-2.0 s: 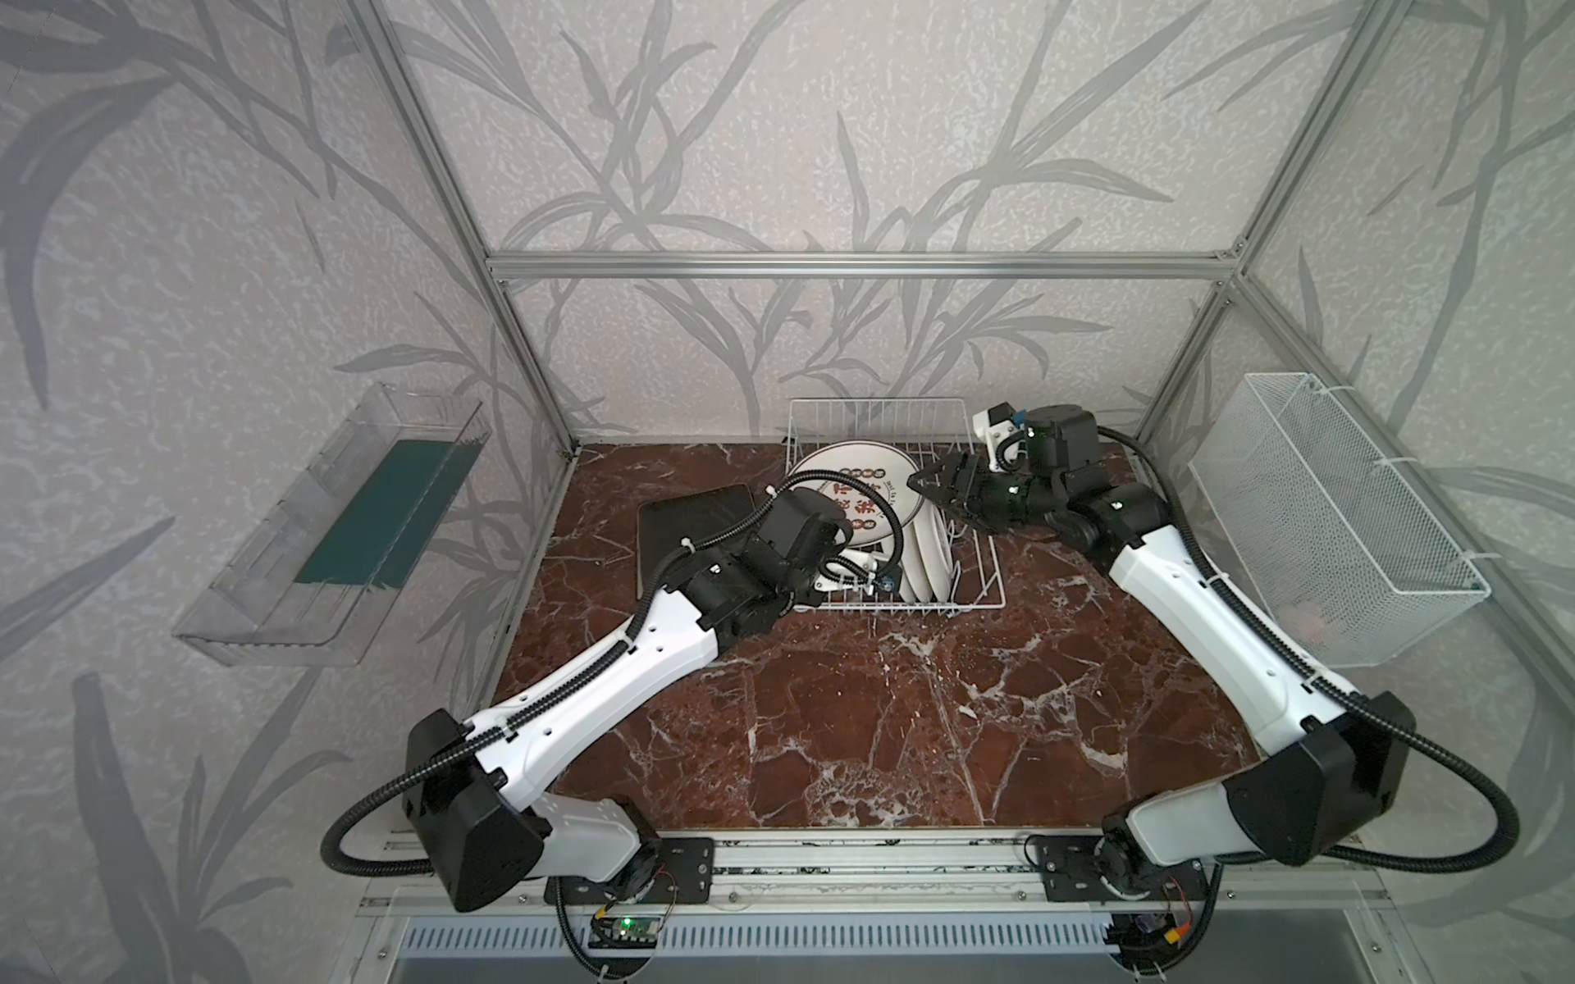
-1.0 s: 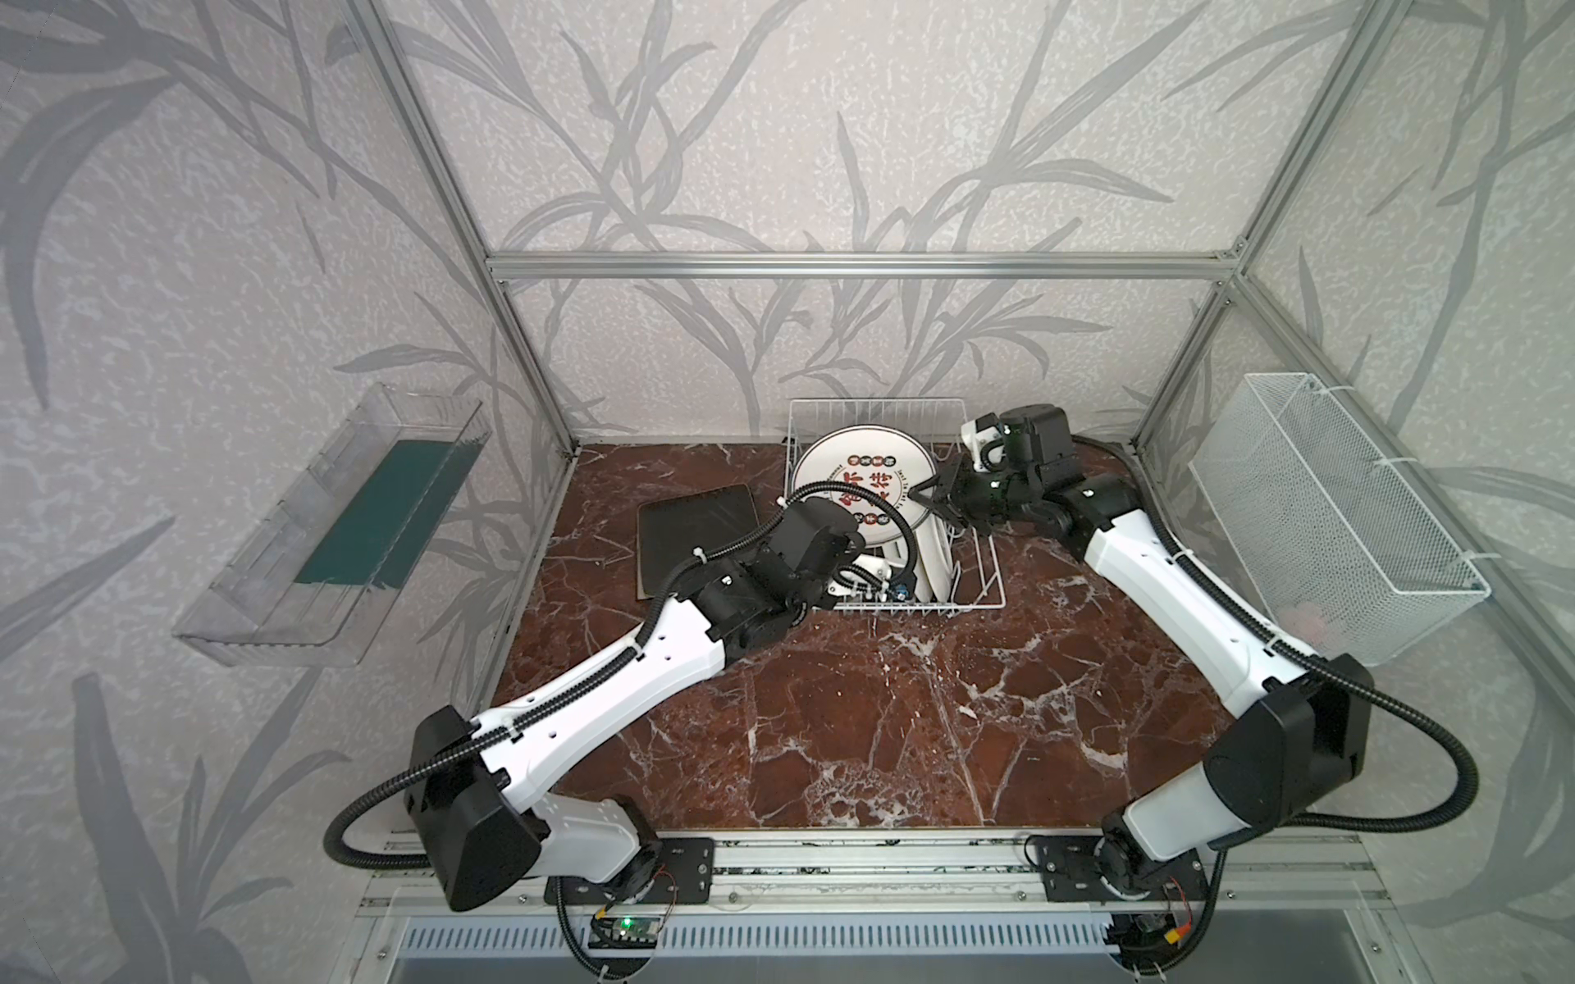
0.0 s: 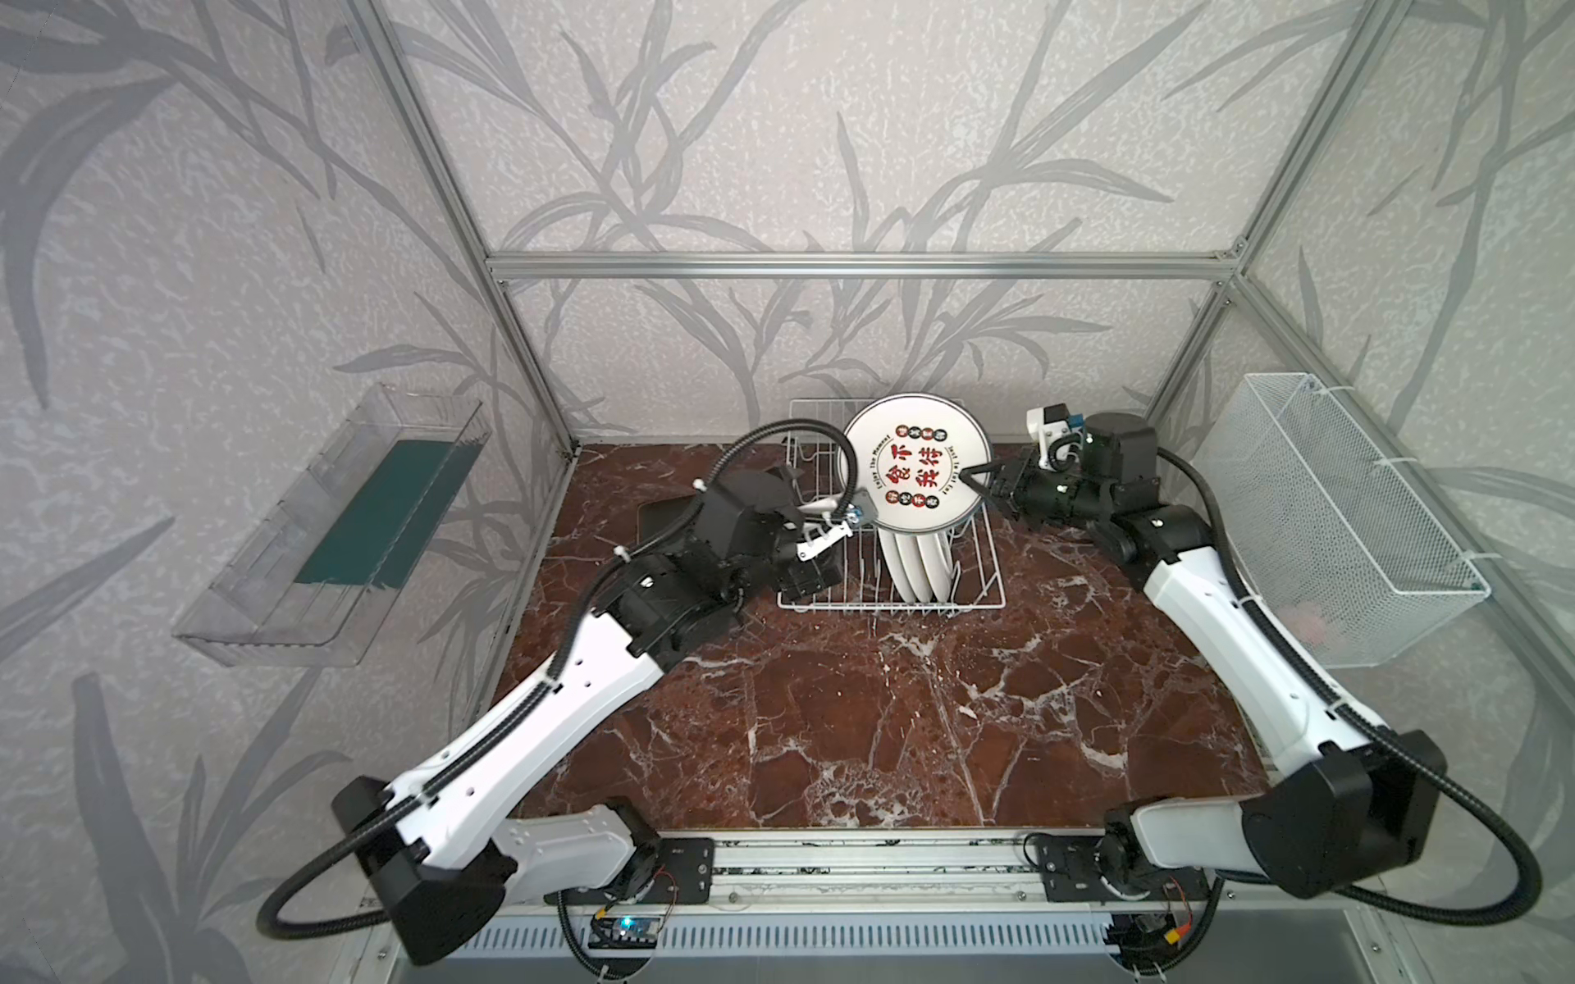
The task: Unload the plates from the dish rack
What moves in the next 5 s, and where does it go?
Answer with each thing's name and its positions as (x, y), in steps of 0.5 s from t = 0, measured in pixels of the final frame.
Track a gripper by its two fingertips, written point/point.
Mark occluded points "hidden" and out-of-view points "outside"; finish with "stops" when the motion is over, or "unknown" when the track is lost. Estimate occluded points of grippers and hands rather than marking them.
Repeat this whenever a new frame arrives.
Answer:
white plate with red characters: (916, 462) (913, 503) (908, 538) (893, 536) (877, 581) (860, 626) (840, 692) stops
robot's left gripper: (804, 473)/(837, 542) (768, 488)/(817, 536) (825, 525)/(854, 541) (840, 531)/(852, 537) (842, 538)/(843, 539) (815, 596)/(816, 596) (789, 694)/(790, 694) (789, 683)/(790, 683) (793, 685)/(795, 685) (782, 689)/(806, 679) (766, 677)/(804, 664)
robot's right gripper: (960, 474)/(962, 477) (973, 516)/(975, 518) (957, 537)/(959, 538) (942, 533)/(944, 534) (935, 534)/(940, 535) (935, 525)/(965, 522) (944, 528)/(982, 523) stops

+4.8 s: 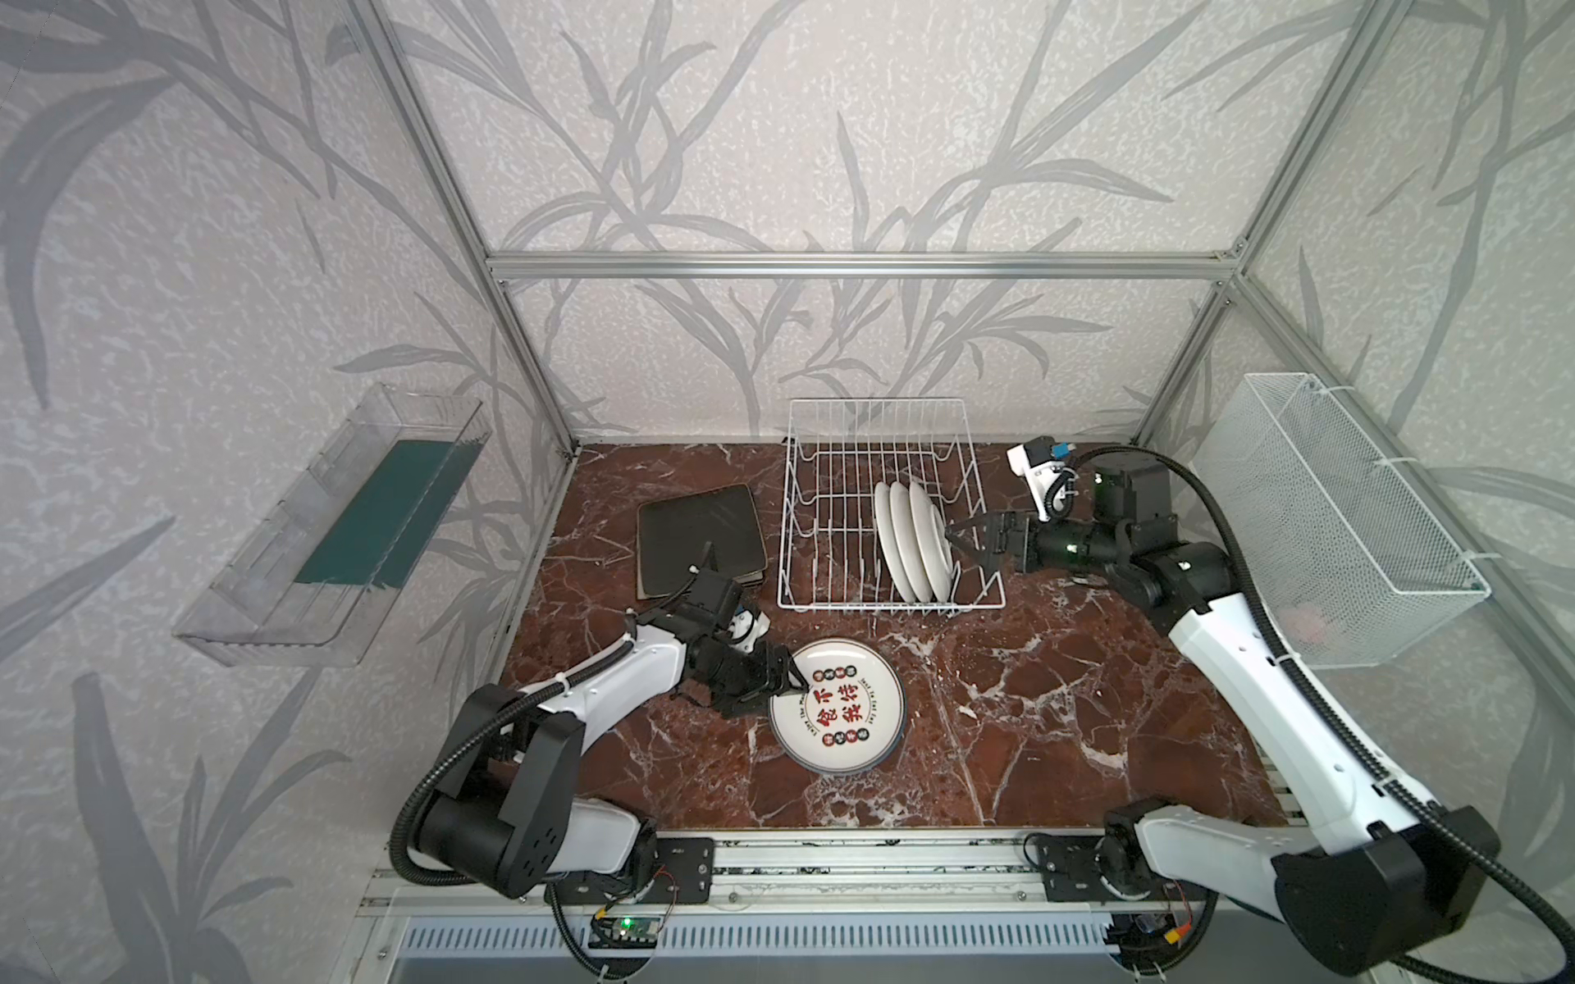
white plate with orange sunburst: (893, 541) (893, 541) (893, 541) (893, 541) (893, 541) (893, 541) (898, 542) (903, 544) (905, 531) (892, 519) (876, 506)
robot's left gripper: (772, 689)/(805, 676) (756, 640)/(805, 628) (781, 541)/(824, 530) (859, 513)/(886, 508) (871, 519)/(886, 515) (882, 520)/(892, 516) (895, 521)/(898, 520) (902, 519)/(904, 518) (909, 500)/(910, 499) (907, 481)/(908, 480) (887, 471)/(889, 470)
robot's right gripper: (948, 531)/(988, 527) (949, 534)/(990, 530) (953, 534)/(998, 529) (967, 535)/(1015, 530) stops

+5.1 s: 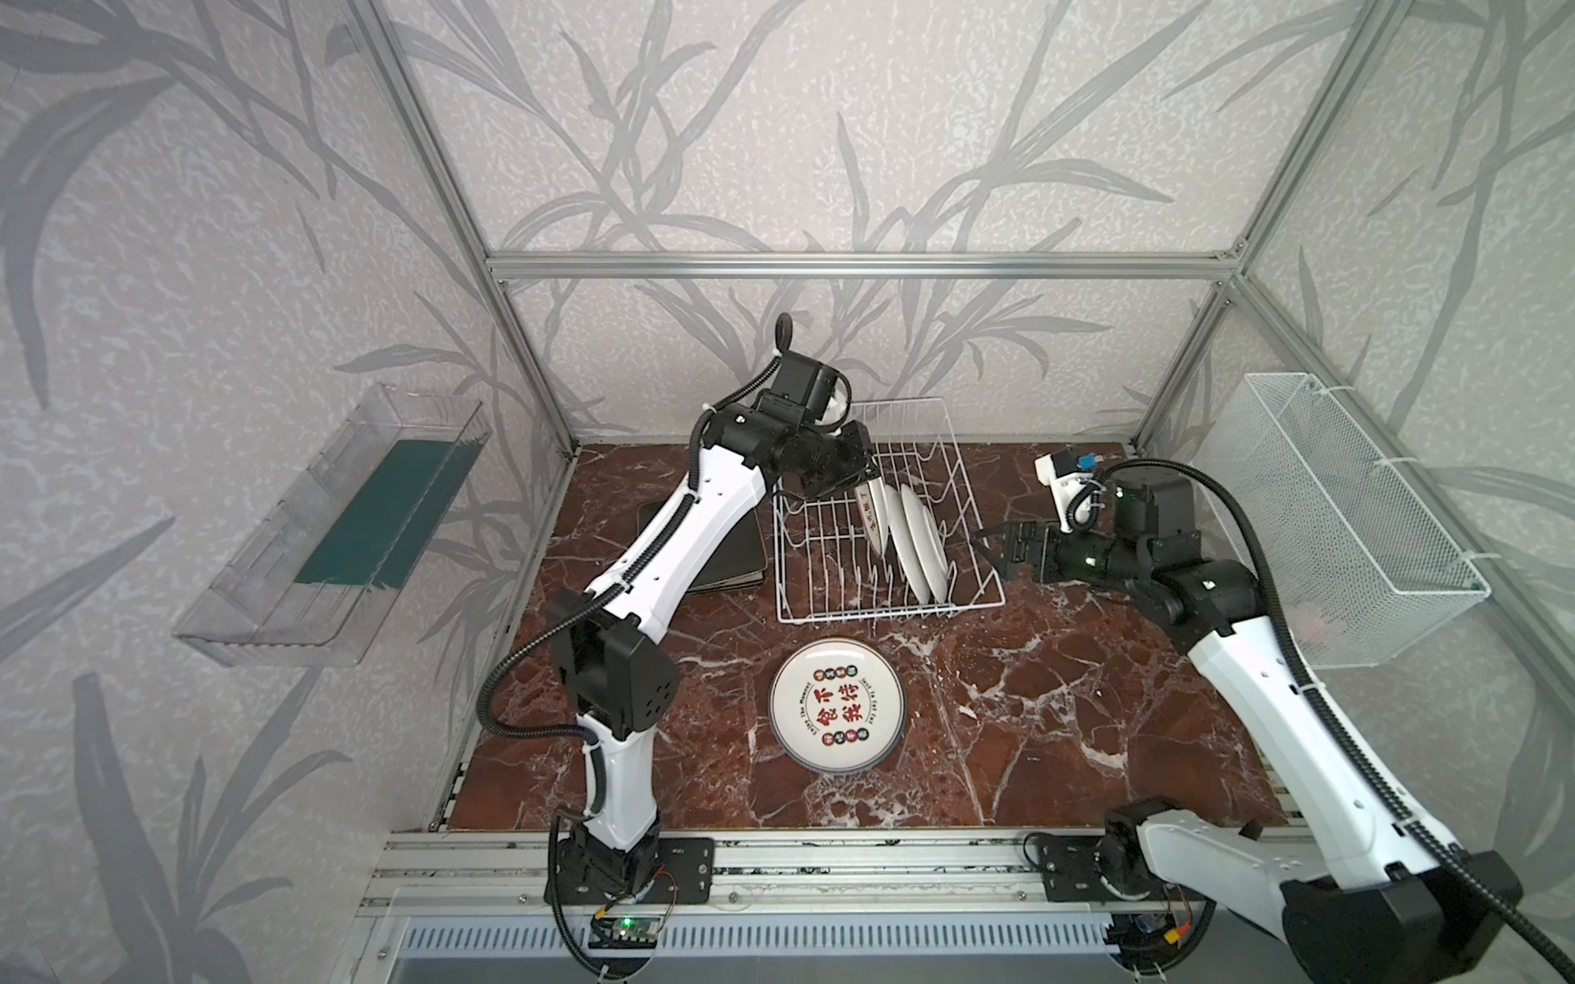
white plate with orange sunburst: (871, 502) (851, 465) (839, 469) (856, 486) (869, 484) (871, 482) (891, 480) (911, 492) (910, 574) (895, 681) (876, 713)
robot's left gripper: (883, 467)/(884, 466) (868, 435)/(869, 435) (858, 485)/(859, 486) (852, 537)/(852, 539) (861, 530)/(861, 532) (864, 542)/(864, 544) (856, 507)/(867, 569) (765, 470)/(823, 529) (776, 508)/(825, 553) stops
robot's right gripper: (973, 537)/(1021, 535) (974, 532)/(1021, 531) (974, 474)/(1017, 486) (944, 442)/(976, 464) (919, 475)/(942, 488) (925, 482)/(928, 485) (938, 486)/(941, 489) (967, 487)/(970, 489) (970, 562)/(973, 563) (944, 678)/(947, 679) (927, 698)/(930, 700)

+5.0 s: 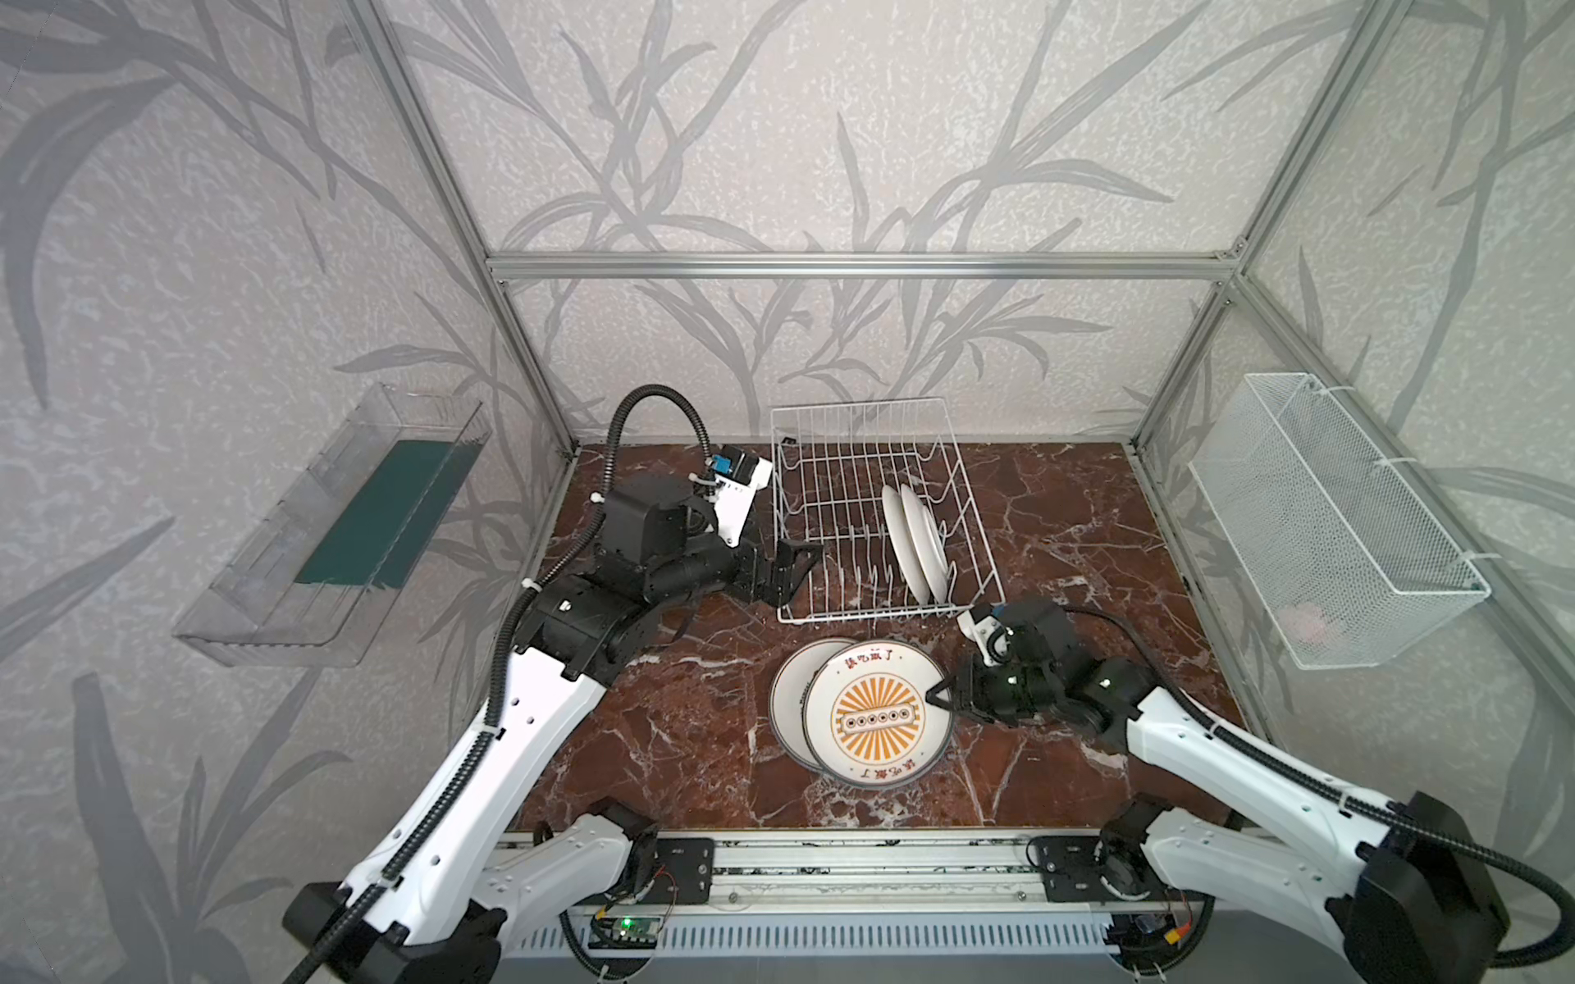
white plate with orange sunburst: (876, 713) (861, 711) (851, 708) (850, 711) (843, 709) stops
robot's left gripper: (767, 517)/(818, 552) (767, 513)/(818, 548) (771, 511)/(822, 542) (780, 513)/(830, 535) (786, 510)/(838, 521) (833, 513)/(873, 511) (880, 510)/(908, 506) (892, 526)/(907, 523) (914, 523)/(915, 522) (916, 518)/(916, 518) (919, 502)/(919, 501)
robot's right gripper: (927, 698)/(930, 700) (909, 697)/(913, 699) (894, 695)/(906, 703) (888, 694)/(915, 709) (886, 697)/(922, 713) (930, 658)/(982, 668) (988, 606)/(1044, 615) (995, 599)/(1049, 609) (997, 594)/(1049, 605) stops

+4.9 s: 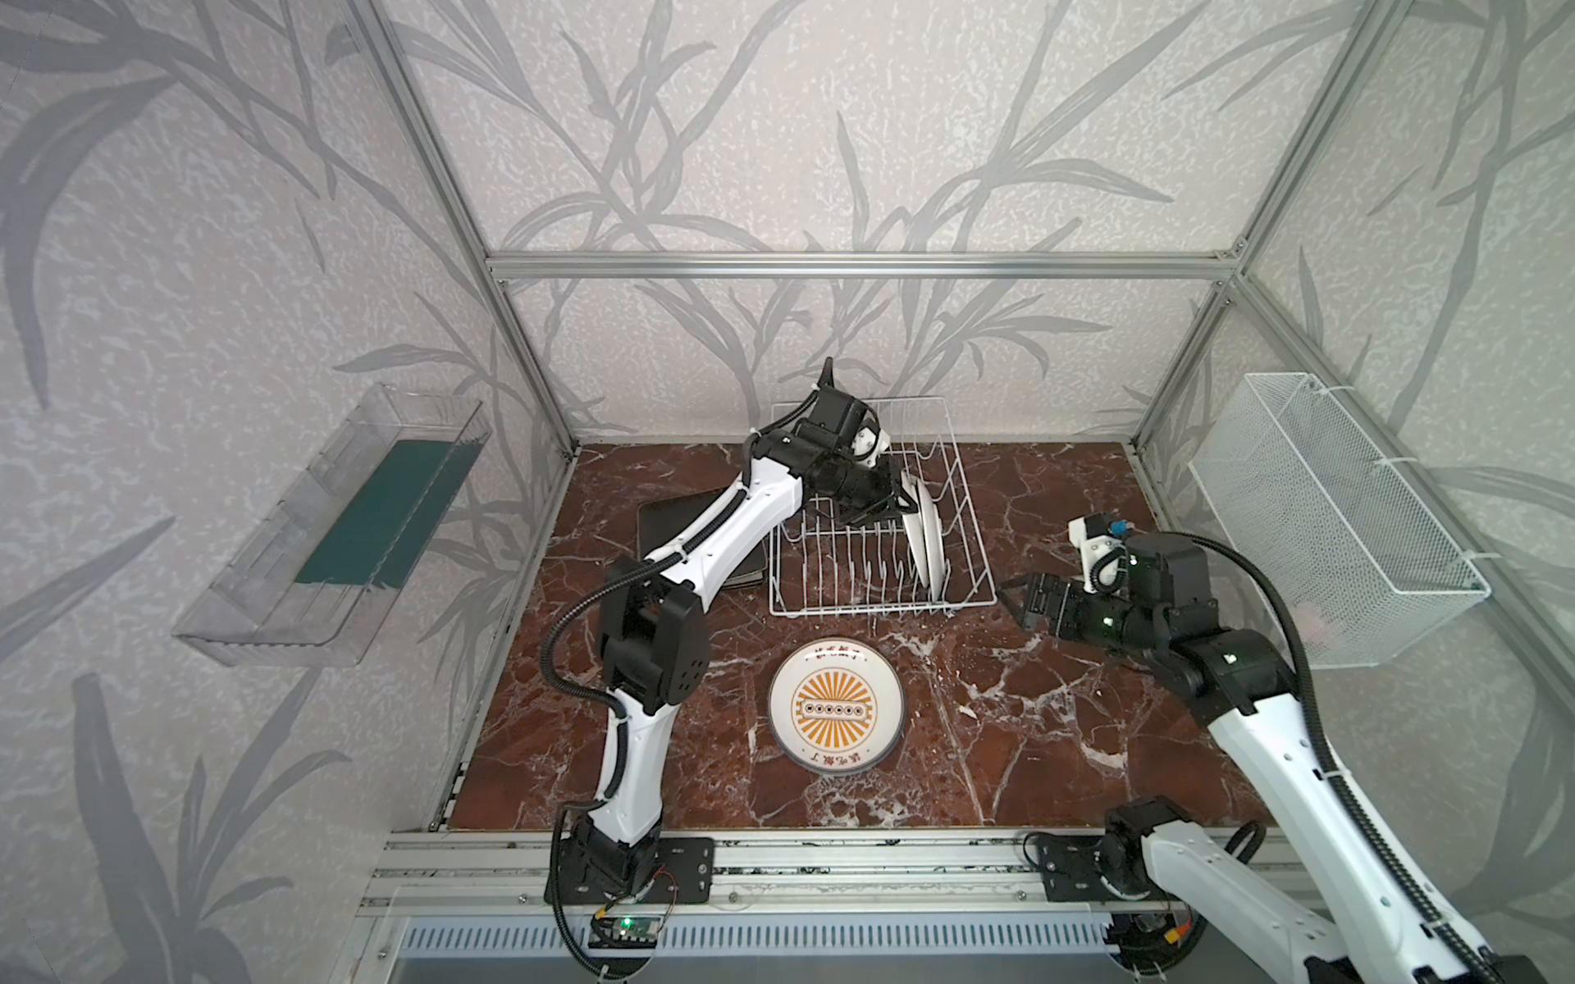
white plate with orange sunburst: (916, 529) (906, 512) (872, 472) (847, 460) (868, 484) (885, 490) (895, 494) (911, 499) (943, 551) (928, 678) (893, 703)
robot's left gripper: (919, 503)/(920, 503) (908, 480)/(909, 479) (887, 449)/(887, 449) (858, 469)/(859, 470) (855, 535)/(856, 536) (866, 536)/(866, 537) (867, 548)/(867, 549) (871, 532)/(872, 569) (799, 491)/(839, 562) (777, 500)/(829, 555) (782, 506)/(835, 543)
robot's right gripper: (999, 589)/(1050, 601) (997, 582)/(1047, 596) (998, 563)/(1045, 576) (991, 513)/(1035, 528) (973, 471)/(1008, 494) (937, 483)/(962, 500) (933, 499)/(940, 504) (949, 500)/(952, 503) (994, 531)/(997, 534) (974, 666)/(977, 667) (928, 694)/(931, 696)

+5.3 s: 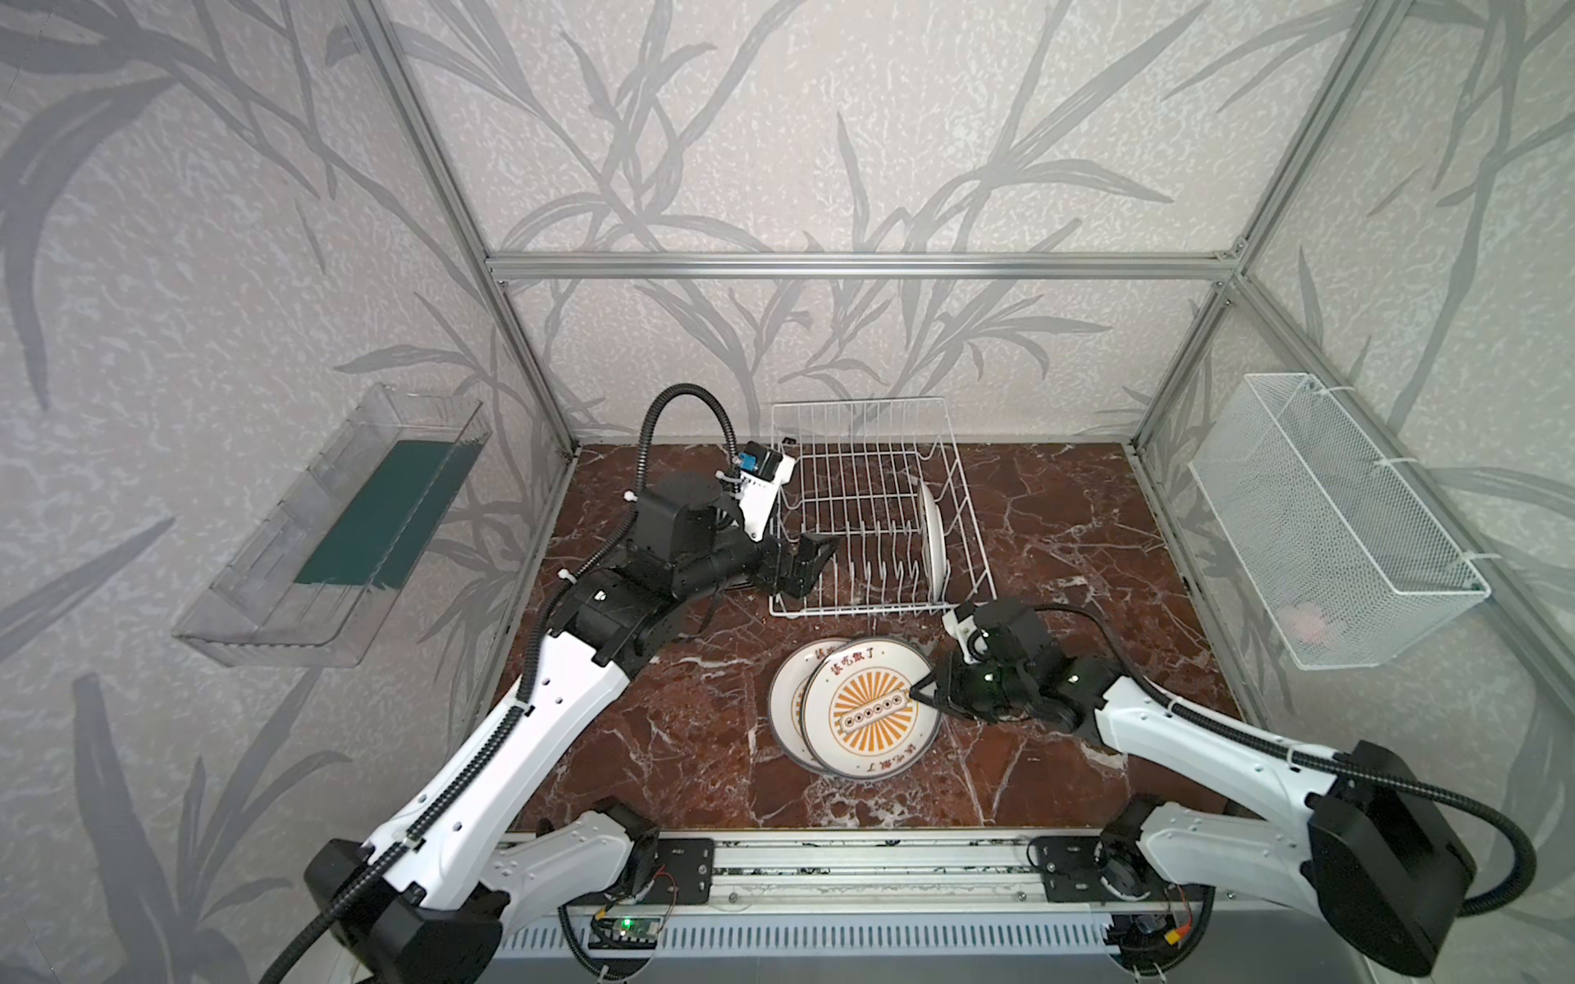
white plate with orange sunburst: (871, 708) (856, 707) (851, 705) (848, 706) stops
robot's left gripper: (783, 505)/(835, 541) (788, 502)/(840, 539) (797, 500)/(847, 535) (809, 502)/(857, 531) (810, 503)/(858, 531) (808, 488)/(859, 511) (833, 480)/(883, 483) (896, 501)/(938, 499) (929, 522)/(951, 521) (937, 532)/(950, 531) (942, 531)/(946, 531)
robot's right gripper: (911, 693)/(915, 695) (892, 690)/(898, 693) (883, 684)/(906, 695) (879, 691)/(915, 706) (872, 690)/(915, 706) (876, 677)/(930, 689) (949, 629)/(1006, 621) (1005, 590)/(1066, 590) stops

